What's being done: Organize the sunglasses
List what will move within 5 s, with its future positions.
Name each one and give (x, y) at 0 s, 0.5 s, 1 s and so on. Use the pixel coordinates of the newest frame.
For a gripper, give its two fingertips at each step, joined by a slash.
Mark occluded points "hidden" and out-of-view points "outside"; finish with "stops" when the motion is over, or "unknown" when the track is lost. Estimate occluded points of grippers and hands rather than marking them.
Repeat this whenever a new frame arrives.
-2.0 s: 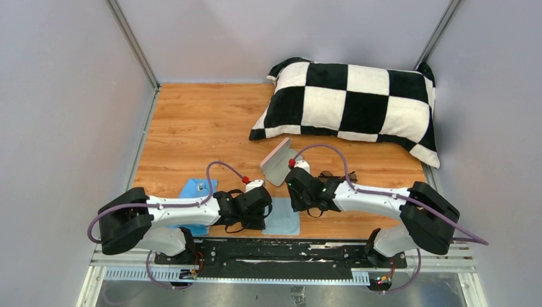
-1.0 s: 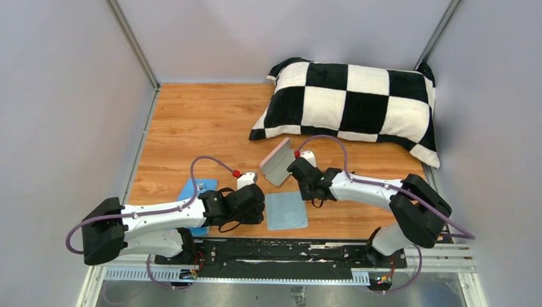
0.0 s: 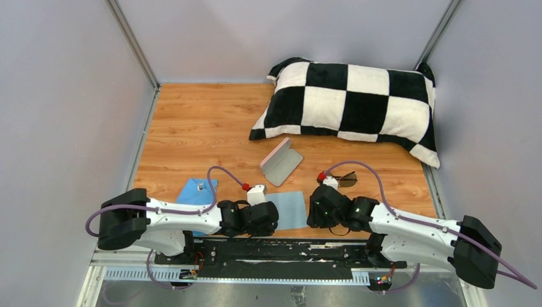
robot's left gripper: (268, 229)/(274, 229) (266, 227)/(269, 227) (268, 227)/(270, 227) (269, 226)/(269, 226) (268, 225)/(269, 225) (268, 226)/(272, 225) (270, 225)/(270, 225) (270, 225)/(270, 225) (270, 216)/(270, 216) (270, 207)/(270, 207) (271, 204)/(271, 204)
robot's right gripper: (308, 222)/(316, 221) (304, 222)/(311, 222) (302, 221)/(307, 221) (305, 222)/(305, 222) (305, 222)/(305, 222) (305, 222)/(305, 222) (304, 223)/(307, 223) (306, 223)/(306, 223) (303, 214)/(303, 214) (303, 206)/(303, 206) (302, 203)/(302, 203)

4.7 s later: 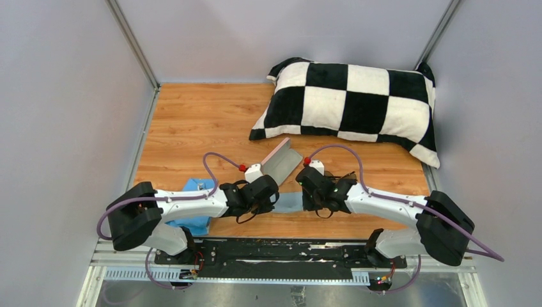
robot's left gripper: (272, 205)/(272, 205) (270, 203)/(270, 203) (269, 202)/(269, 202) (268, 203)/(269, 203) (263, 195)/(268, 194) (271, 204)/(275, 203) (277, 207)/(280, 207) (276, 202)/(280, 202) (276, 199)/(280, 199) (276, 202)/(280, 201) (277, 208)/(280, 208)
robot's right gripper: (304, 204)/(304, 204) (301, 202)/(301, 202) (301, 201)/(301, 201) (301, 200)/(301, 200) (299, 195)/(306, 194) (294, 204)/(297, 203) (292, 207)/(293, 207) (291, 205)/(293, 205) (291, 204)/(294, 203) (299, 201)/(299, 201) (300, 205)/(300, 205)

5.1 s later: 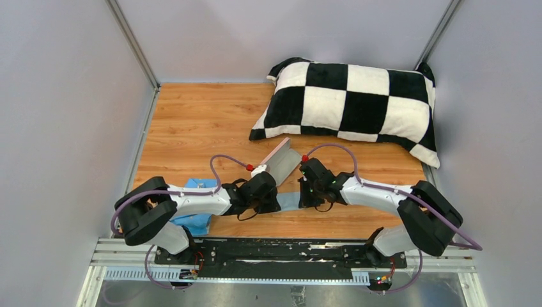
pink glasses case with grey lining: (281, 162) (281, 162) (281, 162) (281, 163) (280, 169) (280, 175) stops
robot's left gripper: (276, 208)/(280, 208) (263, 188)/(271, 185) (263, 177)/(273, 172) (268, 180)/(272, 177) (260, 180)/(260, 179) (256, 179)/(256, 179) (256, 178)/(259, 178) (247, 175)/(256, 172) (260, 205)/(268, 204) (270, 204)/(273, 203) (272, 204)/(272, 204)
robot's right gripper: (300, 205)/(300, 205) (308, 193)/(309, 193) (312, 193)/(315, 193) (316, 197)/(318, 197) (316, 197)/(318, 197) (316, 198)/(318, 198) (316, 198)/(318, 198) (309, 203)/(314, 202) (302, 201)/(307, 201) stops

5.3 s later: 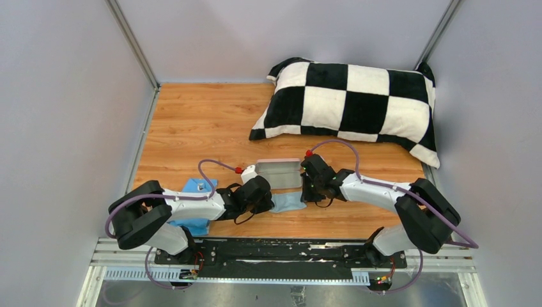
light blue cleaning cloth: (286, 202) (285, 200) (282, 191) (279, 181) stops
robot's left gripper: (273, 204)/(273, 204) (268, 201)/(268, 201) (267, 200)/(267, 200) (264, 183)/(264, 183) (261, 177)/(261, 177) (264, 181)/(264, 181) (262, 178)/(266, 178) (256, 174)/(262, 174) (244, 180)/(252, 180) (239, 184)/(247, 183) (235, 183)/(243, 183)
robot's right gripper: (302, 199)/(302, 199) (301, 197)/(301, 197) (301, 196)/(301, 196) (292, 179)/(292, 179) (291, 173)/(291, 173) (295, 176)/(295, 176) (295, 176)/(295, 176) (298, 173)/(304, 173) (340, 183)/(351, 190) (342, 181)/(349, 192) (335, 175)/(341, 187)

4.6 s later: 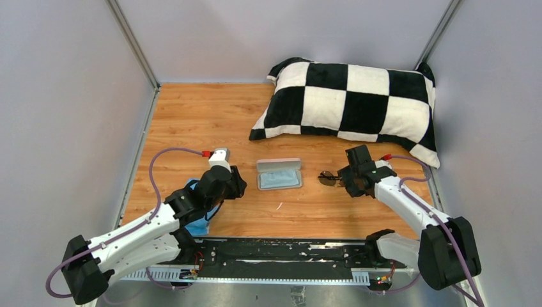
dark aviator sunglasses: (338, 179) (335, 180) (333, 179) (336, 184) (337, 186) (336, 185) (336, 186) (336, 187) (335, 191) stops
robot's right gripper: (341, 176)/(347, 187) (336, 176)/(341, 187) (333, 176)/(339, 185) (336, 185)/(348, 190) (333, 184)/(346, 188) (333, 184)/(344, 188) (334, 185)/(343, 187) (335, 181)/(344, 183) (330, 188)/(343, 191) (334, 184)/(345, 186) (335, 190)/(343, 195)

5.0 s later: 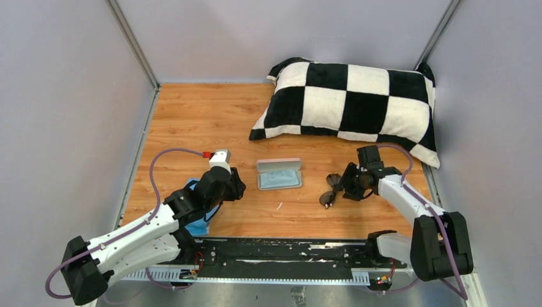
dark aviator sunglasses: (331, 191) (323, 182) (323, 182) (322, 182) (316, 181) (316, 181) (316, 181) (317, 181) (319, 180) (320, 184) (322, 189)
robot's right gripper: (335, 190)/(343, 195) (331, 188)/(337, 193) (326, 182)/(328, 184) (318, 181)/(319, 182) (317, 175)/(318, 176) (317, 174)/(330, 181) (316, 179)/(325, 184) (316, 179)/(322, 183) (319, 179)/(320, 179) (321, 179)/(322, 180) (321, 188)/(326, 191)

